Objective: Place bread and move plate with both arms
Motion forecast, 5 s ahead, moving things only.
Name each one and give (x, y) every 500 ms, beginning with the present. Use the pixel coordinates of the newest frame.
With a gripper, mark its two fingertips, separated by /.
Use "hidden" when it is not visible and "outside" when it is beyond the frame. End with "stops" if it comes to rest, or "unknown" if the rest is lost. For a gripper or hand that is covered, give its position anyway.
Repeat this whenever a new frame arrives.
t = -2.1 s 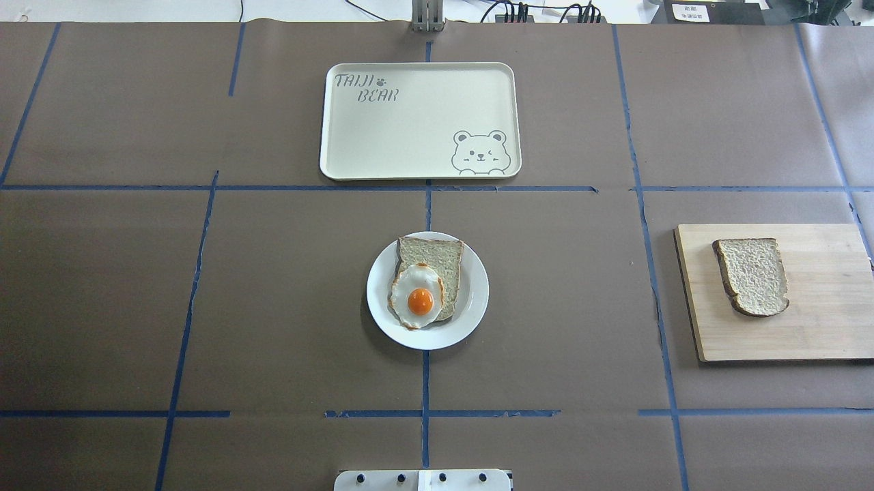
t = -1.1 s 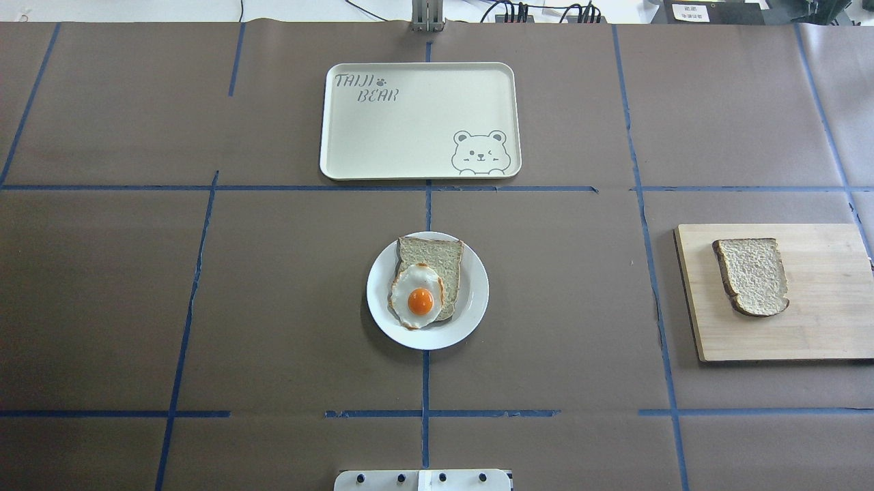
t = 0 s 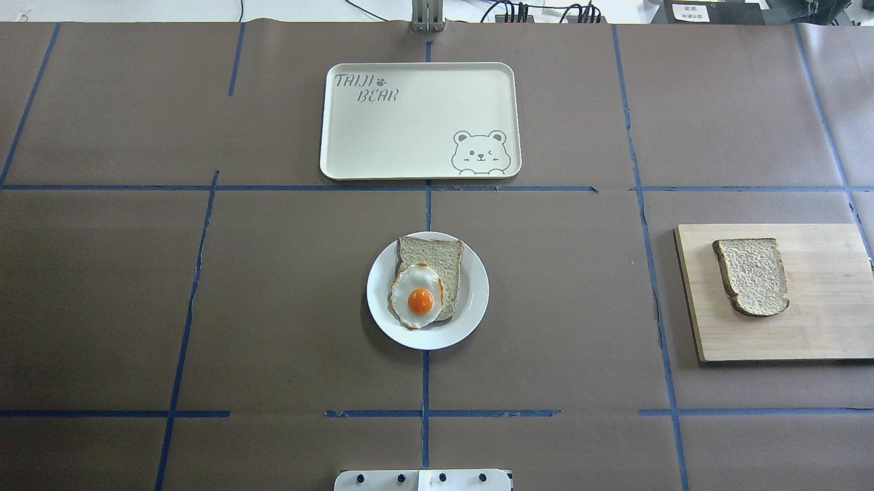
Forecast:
robot's right gripper: outside (860, 181)/outside (767, 230)/(813, 238) (759, 253)/(804, 261) (766, 260)/(807, 267) (768, 264)/(799, 269) (773, 269)/(795, 273) (772, 272)/(792, 276) (772, 274)/(791, 277) (780, 275)/(783, 276) (780, 267)/(783, 267)

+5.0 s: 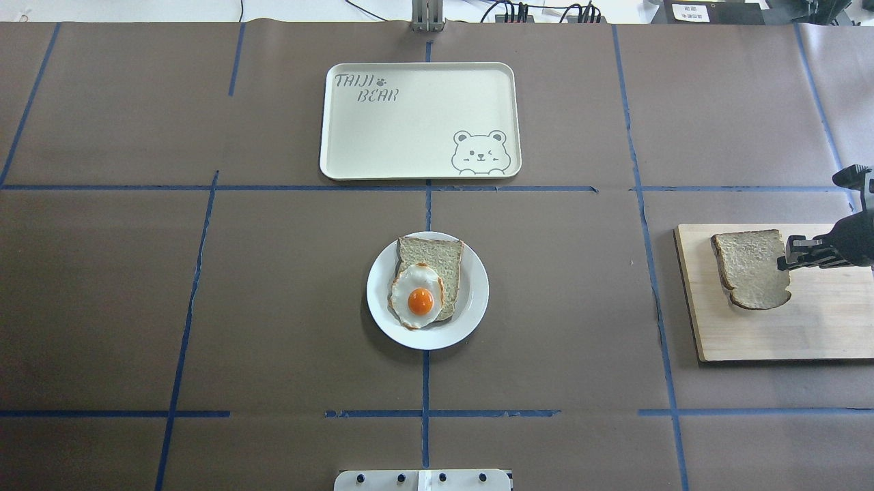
bread slice: (752, 269) (746, 227) (649, 214) (513, 222) (422, 271) (422, 282) (428, 286) stops
robot's left gripper: outside outside outside outside outside outside outside outside outside outside (10, 158)/(49, 147)
robot's right gripper: (781, 265)/(783, 265) (780, 225)/(782, 225) (683, 170)/(685, 171) (536, 199)/(538, 200) (448, 271)/(450, 272) (447, 282)/(449, 283) (453, 290)/(455, 290) (442, 287)/(458, 291) (444, 247)/(489, 262) (512, 189)/(563, 202) (622, 157)/(679, 152)

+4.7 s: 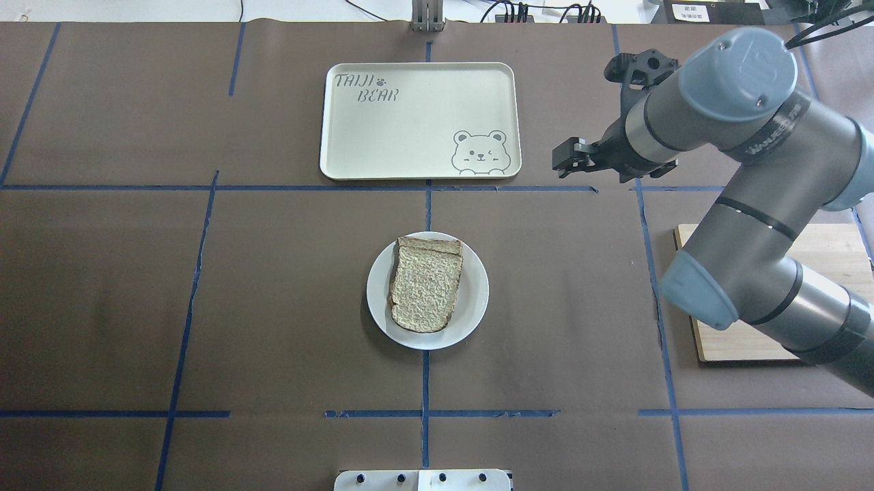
robot's left gripper: outside (66, 163)/(101, 146) (178, 208)/(204, 182) (293, 261)/(312, 232) (334, 281)/(347, 264) (356, 289)/(367, 276) (366, 300)/(378, 287) (376, 303)/(388, 291) (381, 304)/(393, 293) (386, 304)/(393, 297) (395, 300)/(396, 299)
robot's right gripper: (563, 173)/(618, 177) (684, 144)/(743, 131) (769, 133)/(826, 114) (806, 152)/(860, 138) (810, 157)/(864, 143) (810, 157)/(864, 143) (810, 157)/(864, 143) (813, 156)/(867, 142) (817, 154)/(871, 140) stops

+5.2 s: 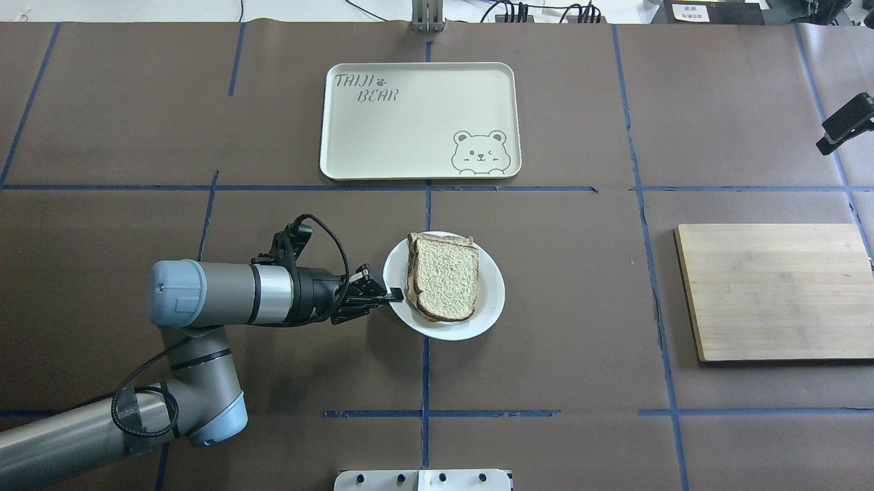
bread slice: (447, 280) (451, 238) (445, 153) (431, 98) (421, 95) stops
white round plate: (444, 285) (449, 244) (445, 162) (430, 108) (421, 104) stops
bread slice: (441, 274) (444, 233) (435, 151) (421, 99) (412, 95) stops
robot's left gripper: (400, 297)/(402, 296) (405, 260)/(406, 258) (410, 187)/(411, 185) (406, 131)/(407, 129) (401, 130)/(402, 127) (387, 141)/(393, 119) (295, 137)/(313, 94) (148, 89)/(181, 53) outside/(42, 75) outside outside
robot's right gripper: (824, 150)/outside (858, 158)/outside outside outside outside outside outside outside outside stops

